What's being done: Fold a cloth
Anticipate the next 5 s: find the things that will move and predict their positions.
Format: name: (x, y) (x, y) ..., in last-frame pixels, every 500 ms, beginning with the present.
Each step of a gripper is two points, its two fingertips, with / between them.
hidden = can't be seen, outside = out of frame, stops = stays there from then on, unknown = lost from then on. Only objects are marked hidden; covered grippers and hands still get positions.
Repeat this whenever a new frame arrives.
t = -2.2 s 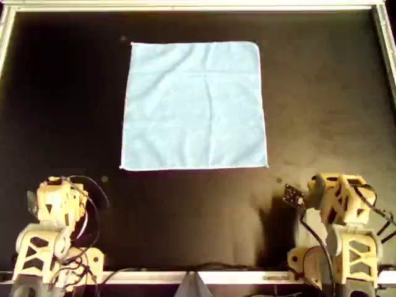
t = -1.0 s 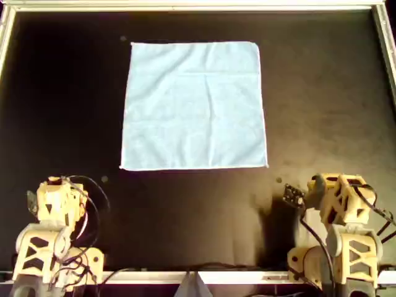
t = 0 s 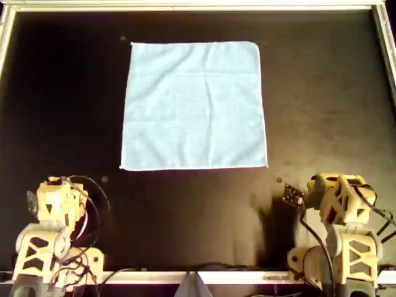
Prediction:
left gripper: (69, 193)/(74, 194) (69, 193)/(74, 194) (76, 189)/(81, 191) (108, 171)/(112, 173) (109, 171)/(113, 174) (112, 169)/(117, 173) (121, 165)/(130, 172) (123, 158)/(134, 167) (126, 156)/(137, 166) (127, 156)/(136, 165) (128, 158)/(132, 161)
right gripper: (310, 181)/(313, 178) (301, 173)/(305, 169) (294, 167)/(299, 162) (292, 168)/(297, 160) (273, 172)/(278, 167) (267, 177)/(271, 171) (261, 172)/(263, 163) (258, 166)/(260, 154) (257, 164)/(259, 152) (256, 161)/(258, 151) (256, 152)/(258, 146)

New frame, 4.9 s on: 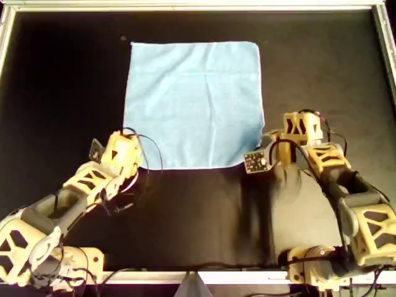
light blue cloth: (194, 105) (194, 105) (194, 105) (194, 105) (194, 105) (194, 105) (194, 107) (190, 113) (187, 117) (185, 107) (184, 97)
left gripper: (128, 158)/(132, 161) (128, 158)/(132, 161) (128, 158)/(132, 161) (128, 158)/(132, 161) (128, 158)/(132, 161) (128, 158)/(132, 161) (127, 161)/(131, 163) (123, 167)/(127, 170) (120, 163)/(124, 166) (116, 127)/(120, 129) (119, 92)/(122, 94)
right gripper: (255, 149)/(257, 144) (259, 163)/(261, 152) (260, 163)/(262, 152) (260, 163)/(264, 151) (259, 163)/(263, 151) (251, 165)/(253, 155) (254, 163)/(256, 157) (257, 167)/(259, 163) (258, 165)/(260, 161) (249, 132)/(252, 128) (238, 92)/(241, 89)

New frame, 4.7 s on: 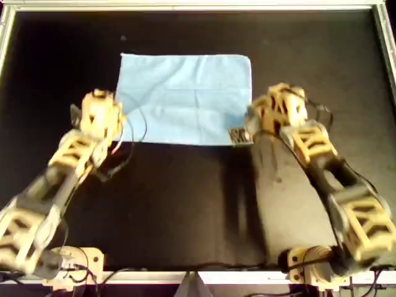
light blue cloth: (184, 102) (184, 93) (183, 91) stops
left gripper: (113, 112)/(117, 114) (123, 79)/(126, 81) (121, 76)/(125, 78) (119, 74)/(123, 75) (116, 70)/(123, 73) (113, 67)/(124, 71) (56, 68)/(63, 69) (38, 105)/(50, 108) (52, 123)/(61, 125) (69, 136)/(75, 137) (80, 148)/(85, 149)
right gripper: (244, 116)/(247, 112) (235, 77)/(237, 73) (237, 73)/(240, 67) (240, 69)/(243, 62) (244, 62)/(249, 53) (249, 54)/(255, 43) (306, 38)/(315, 30) outside outside (288, 143)/(294, 139) (282, 157)/(290, 151)

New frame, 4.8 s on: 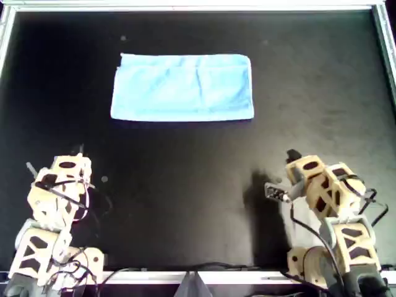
left gripper: (78, 145)/(83, 145) (82, 154)/(88, 155) (87, 158)/(94, 160) (93, 144)/(103, 147) (104, 126)/(115, 130) (109, 119)/(117, 122) (114, 112)/(119, 114) (114, 112)/(119, 114) (115, 112)/(119, 114) (118, 114)/(122, 116) (120, 119)/(124, 121)
right gripper: (286, 154)/(291, 150) (276, 161)/(289, 153) (263, 163)/(281, 151) (243, 140)/(252, 124) (241, 140)/(249, 126) (241, 131)/(247, 118) (241, 122)/(244, 110) (240, 116)/(242, 107) (240, 111)/(242, 105) (241, 110)/(243, 105) (242, 114)/(245, 109)

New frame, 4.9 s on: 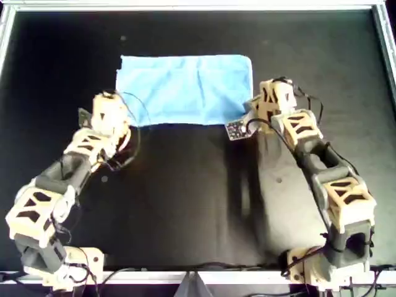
light blue cloth: (184, 91) (187, 108) (191, 125) (192, 129) (193, 130) stops
left gripper: (120, 116)/(124, 118) (119, 133)/(123, 135) (118, 149)/(122, 152) (113, 151)/(118, 154) (108, 150)/(114, 152) (103, 148)/(109, 150) stops
right gripper: (241, 110)/(244, 106) (246, 128)/(249, 123) (251, 145)/(254, 140) (258, 155)/(262, 148) (265, 164)/(270, 153) (272, 172)/(279, 158) (265, 188)/(274, 176) (254, 180)/(258, 168) (248, 169)/(251, 159) (245, 159)/(247, 150) (247, 156)/(249, 152)

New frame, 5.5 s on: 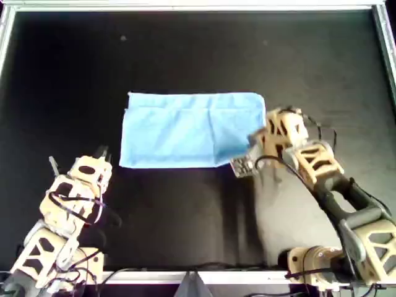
light blue cloth: (194, 131) (181, 129) (169, 128) (159, 127) stops
left gripper: (102, 146)/(108, 148) (102, 146)/(108, 148) (102, 146)/(108, 148) (102, 146)/(108, 148) (102, 146)/(108, 148) (102, 146)/(108, 148) (101, 146)/(107, 148) (97, 146)/(103, 148) (94, 146)/(100, 148) (88, 147)/(94, 148) (77, 148)/(83, 148)
right gripper: (246, 142)/(249, 137) (207, 137)/(209, 133) (167, 133)/(170, 129) (135, 130)/(138, 125) (133, 132)/(136, 124) (130, 134)/(134, 123) (160, 139)/(165, 127) (239, 148)/(245, 139) (319, 158)/(326, 151) (317, 150)/(323, 146) (315, 149)/(322, 147)

